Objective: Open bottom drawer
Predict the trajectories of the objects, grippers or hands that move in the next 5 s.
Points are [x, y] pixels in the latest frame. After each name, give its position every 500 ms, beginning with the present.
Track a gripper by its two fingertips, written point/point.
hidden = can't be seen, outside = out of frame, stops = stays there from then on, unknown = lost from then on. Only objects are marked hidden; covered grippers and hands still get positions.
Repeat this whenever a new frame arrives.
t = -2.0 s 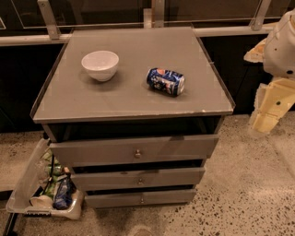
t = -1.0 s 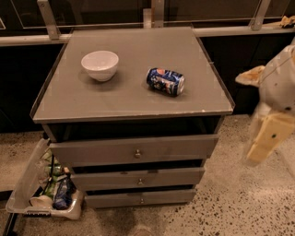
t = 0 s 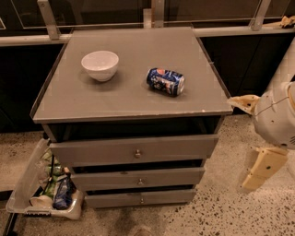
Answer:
robot gripper with yellow fingers: [228, 101]/[242, 192] [223, 106]/[232, 190] [218, 111]/[222, 187] [212, 119]/[213, 190] [204, 133]/[206, 204] [196, 148]/[198, 217] [189, 165]/[189, 230] [187, 168]/[186, 227] [184, 171]/[184, 229] [181, 175]/[182, 231] [181, 179]/[184, 233]

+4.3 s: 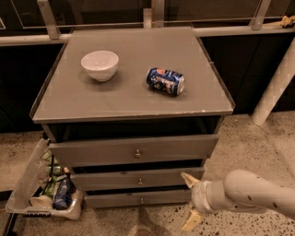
robot gripper with yellow fingers: [181, 173]/[182, 230] [181, 178]/[183, 232] [181, 182]/[185, 234] [181, 185]/[186, 234] [180, 186]/[183, 234] [180, 187]/[178, 234] [181, 188]/[177, 234] [182, 189]/[177, 234] [178, 189]/[175, 234] [176, 187]/[173, 231] [174, 187]/[171, 229]

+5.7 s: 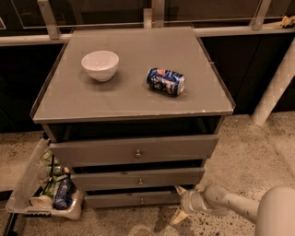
gray wooden drawer with knob: [140, 197] [140, 197] [140, 197] [140, 198] [140, 198] [140, 201] [140, 203] [140, 203] [140, 203] [140, 206] [140, 207]
robot gripper with yellow fingers: [175, 185]/[171, 224] [176, 185]/[171, 219] [176, 185]/[170, 218] [176, 185]/[169, 214] [175, 186]/[167, 207] [173, 191]/[168, 206] [170, 195]/[170, 206] [173, 189]/[171, 212] [177, 186]/[173, 218] [177, 196]/[174, 215] [177, 201]/[175, 216]

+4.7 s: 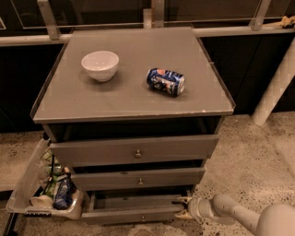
gray wooden drawer with knob: [140, 206] [140, 207] [140, 208] [140, 208] [140, 209] [140, 209] [140, 211] stops
robot gripper with yellow fingers: [177, 199]/[175, 215] [177, 202]/[175, 216] [177, 204]/[175, 217] [177, 205]/[176, 218] [179, 201]/[177, 224] [180, 201]/[177, 229] [178, 208]/[177, 224] [178, 211]/[178, 225] [179, 214]/[179, 227] stops

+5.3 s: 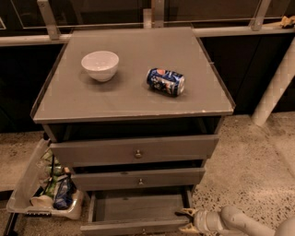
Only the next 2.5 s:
robot gripper with yellow fingers: [181, 210]/[179, 229] [181, 215]/[180, 231] [181, 220]/[180, 234] [181, 222]/[181, 234] [181, 219]/[180, 234] [182, 217]/[180, 234]

